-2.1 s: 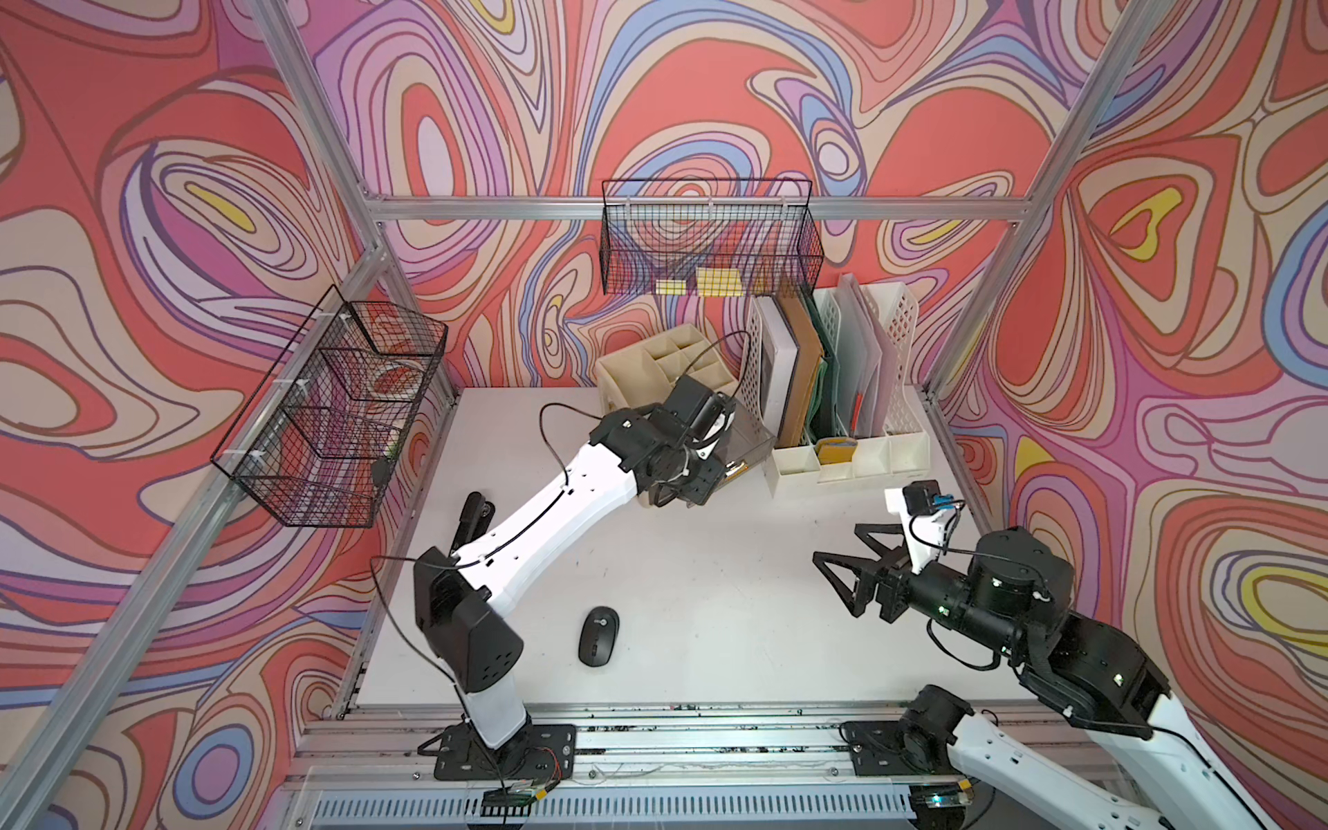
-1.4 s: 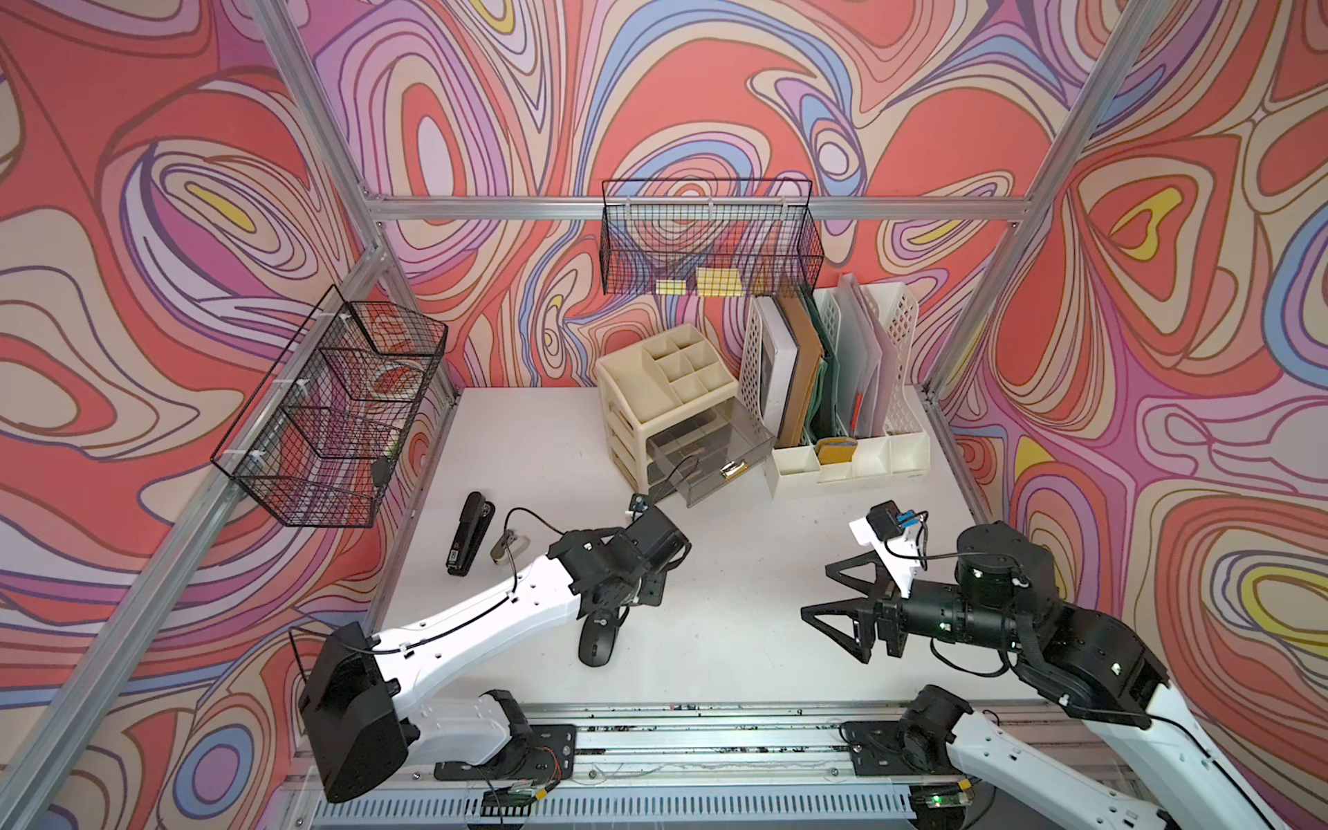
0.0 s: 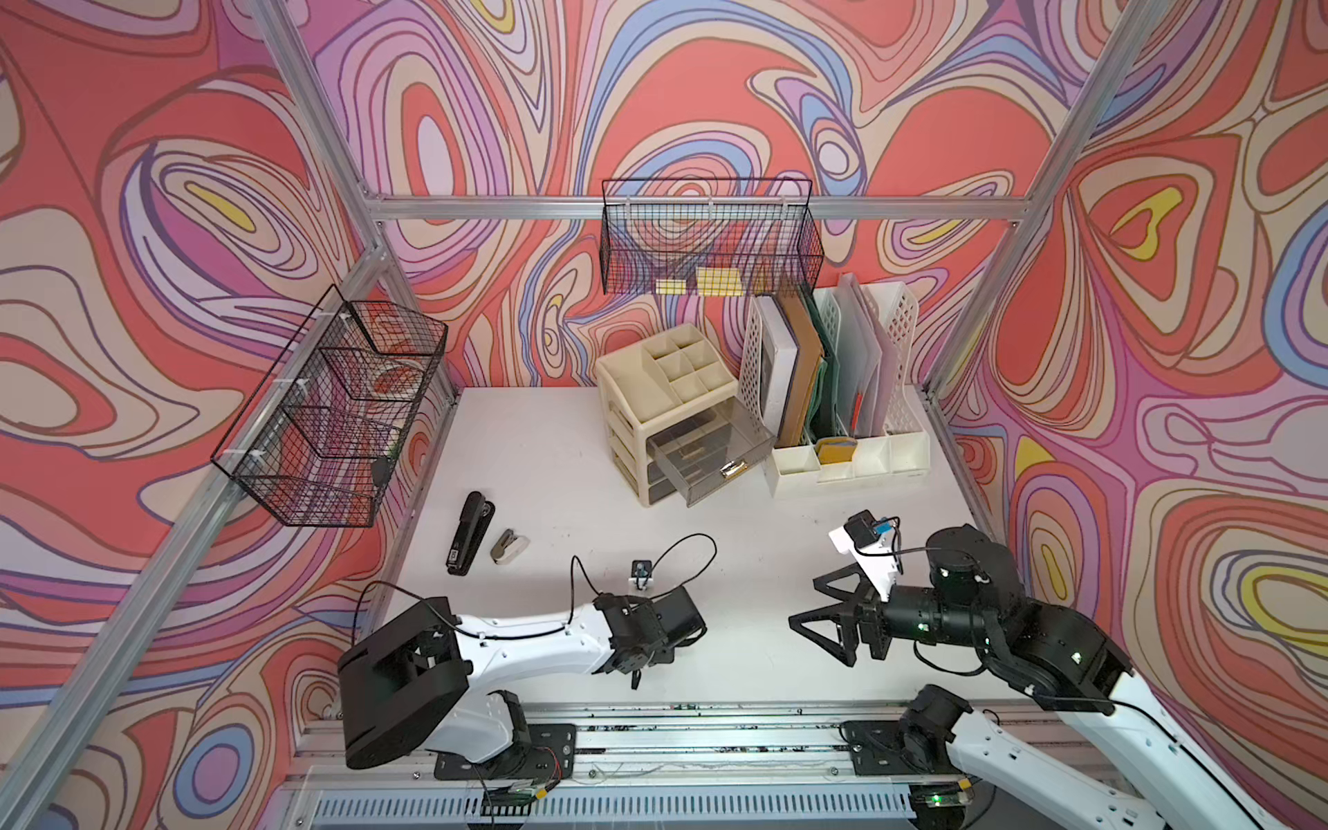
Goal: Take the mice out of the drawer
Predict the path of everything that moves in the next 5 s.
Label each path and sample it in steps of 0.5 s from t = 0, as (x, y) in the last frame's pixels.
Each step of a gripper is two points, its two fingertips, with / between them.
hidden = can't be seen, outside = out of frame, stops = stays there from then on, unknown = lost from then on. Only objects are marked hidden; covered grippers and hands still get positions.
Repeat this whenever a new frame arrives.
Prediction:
translucent gray drawer: (710, 448) (710, 448) (710, 448) (710, 448) (710, 448) (710, 448) (710, 448) (707, 447) (696, 439) (681, 426) (675, 420)
robot's left gripper: (629, 635)/(662, 635) (628, 634)/(661, 634) (622, 636)/(662, 636) (639, 611)/(681, 613) (663, 516)/(712, 526) (655, 412)/(713, 429) (602, 374)/(658, 383) (599, 382)/(651, 391) (602, 386)/(652, 395) (599, 398)/(650, 405) (598, 399)/(649, 407)
robot's right gripper: (790, 622)/(814, 586) (790, 621)/(815, 586) (790, 622)/(814, 586) (785, 603)/(809, 570) (774, 536)/(810, 524) (761, 517)/(778, 518) (754, 503)/(756, 503) (732, 482)/(734, 482) (717, 457)/(718, 458) (690, 440)/(691, 441) (684, 438)/(686, 438)

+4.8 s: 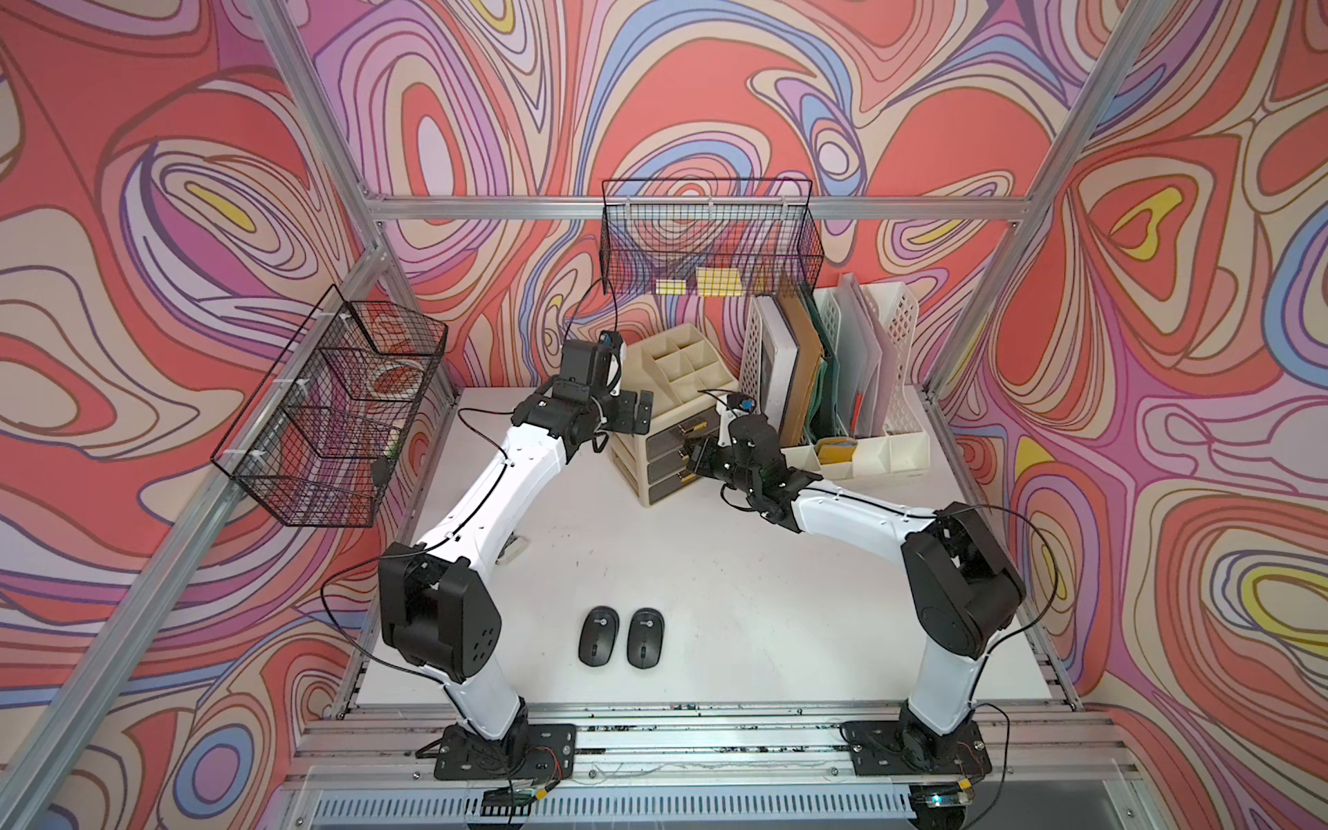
robot's right gripper: (684, 442)/(686, 442) (693, 430)/(696, 431) (709, 442)/(719, 450) (711, 439)/(716, 452) (704, 449)/(708, 462) (698, 443)/(701, 457) (694, 442)/(696, 455) (692, 444)/(694, 455) (692, 444)/(692, 451) (695, 449)/(695, 454) (710, 465)/(710, 470)

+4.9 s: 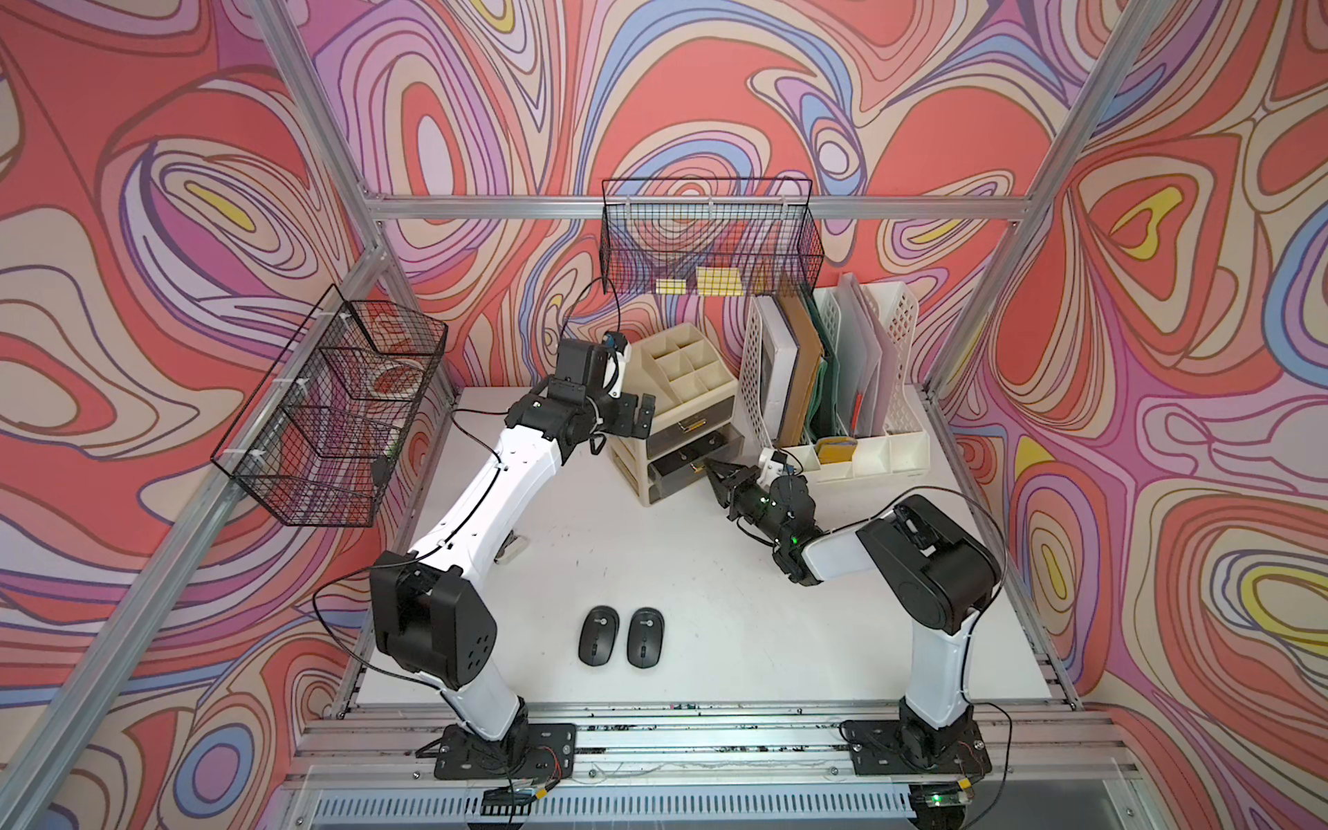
black computer mouse: (674, 463) (687, 477) (696, 491) (706, 505) (713, 513) stops
black computer mouse: (705, 442) (716, 454) (727, 467) (738, 480) (744, 488) stops
translucent gray drawer: (674, 419) (674, 419) (682, 425) (690, 430) stops
translucent gray drawer: (687, 454) (699, 467) (710, 480) (721, 493) (728, 499) stops
beige desktop drawer organizer: (668, 413) (668, 413) (675, 418) (682, 424) (688, 429) stops
robot's left gripper: (602, 399)/(653, 410) (602, 399)/(653, 410) (594, 391)/(647, 402) (590, 387)/(644, 399) (590, 387)/(644, 399) (592, 387)/(645, 399) (642, 391)/(693, 415) (712, 457)/(749, 486) (727, 485)/(754, 509) (717, 493)/(743, 517) (713, 496)/(738, 524)
robot's right gripper: (706, 461)/(706, 466) (720, 479)/(720, 484) (728, 492)/(728, 497) (742, 507)/(742, 512) (753, 521)/(754, 534) (765, 521)/(775, 542) (782, 492)/(821, 503) (809, 524)/(856, 507) (819, 552)/(865, 530) stops

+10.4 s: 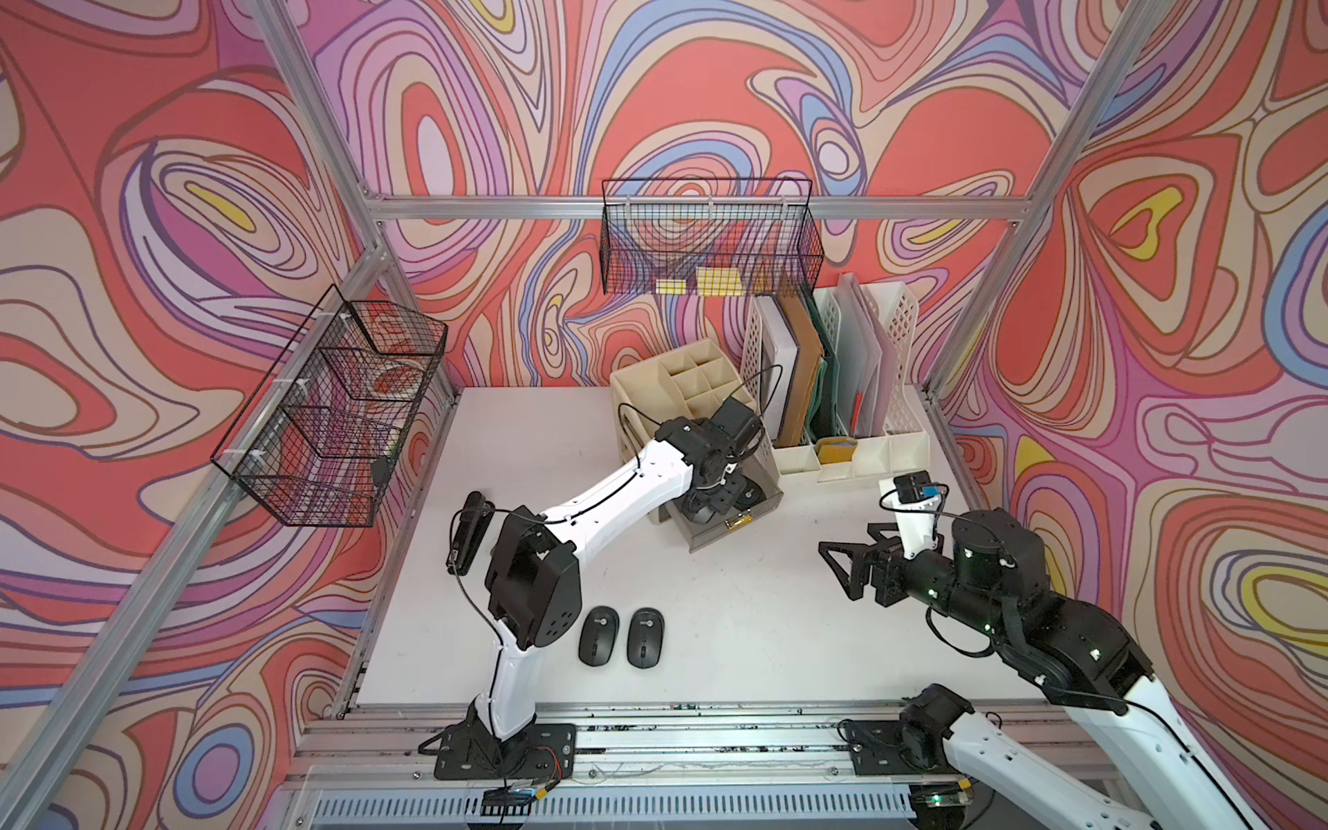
black computer mouse: (701, 504) (694, 495) (679, 539) (679, 615) (685, 628) (689, 637) stops
robot's left gripper: (699, 479)/(726, 497) (693, 467)/(723, 484) (664, 520)/(699, 532) (664, 594)/(700, 601) (676, 613)/(711, 619) (675, 621)/(709, 627) (672, 625)/(706, 632) (669, 626)/(708, 633) (677, 602)/(720, 615) (717, 537)/(756, 559) (751, 491)/(769, 505)
robot's right gripper: (820, 546)/(869, 529) (810, 558)/(853, 536) (812, 589)/(838, 550) (810, 612)/(832, 572) (807, 616)/(829, 577) (803, 615)/(826, 578) (801, 613)/(824, 577) (801, 613)/(824, 576) (802, 602)/(823, 564) (809, 556)/(840, 526) (855, 539)/(901, 521)

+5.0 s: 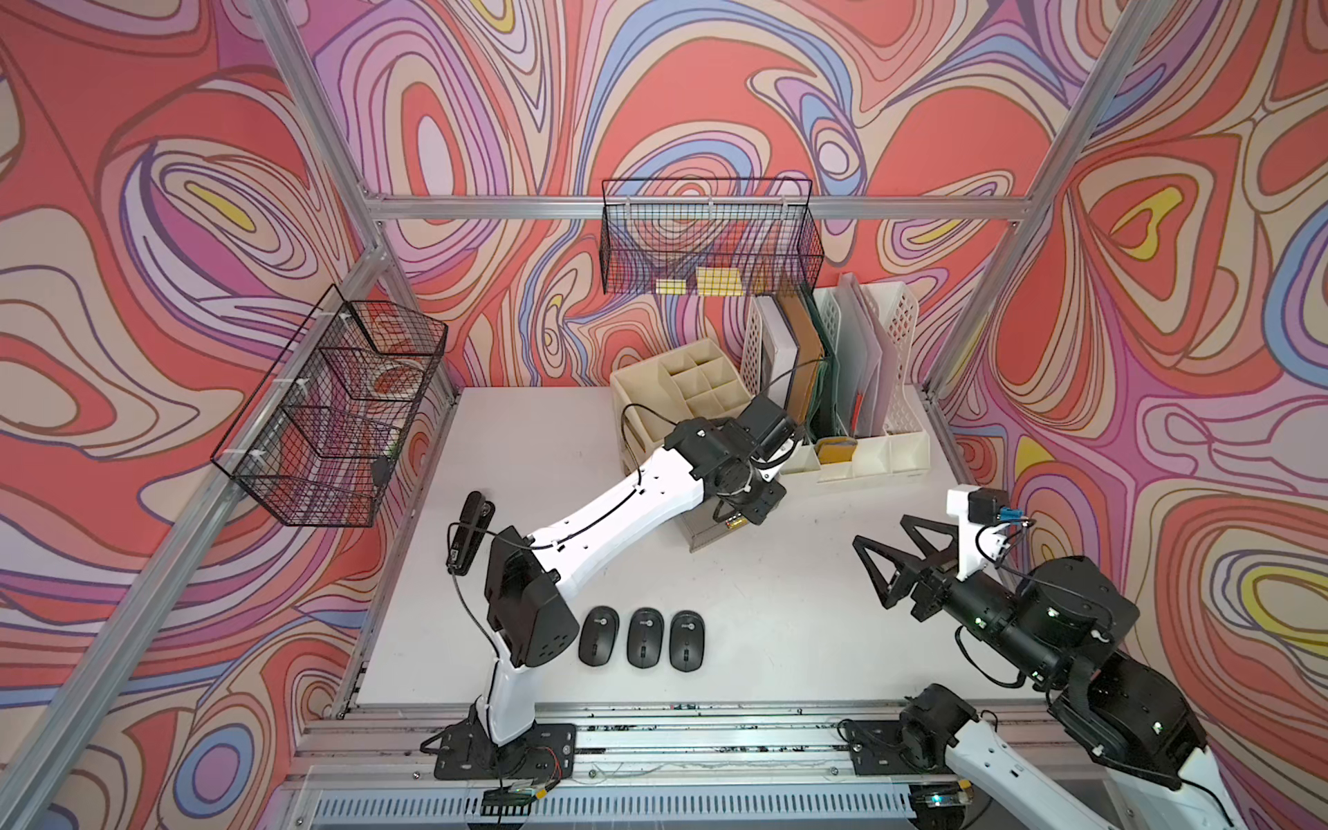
robot's left gripper: (751, 491)/(769, 505) (752, 482)/(754, 484) (748, 475)/(750, 477) (740, 474)/(741, 476) (730, 480)/(731, 482) (728, 489)/(730, 491) (726, 477)/(748, 501) stops

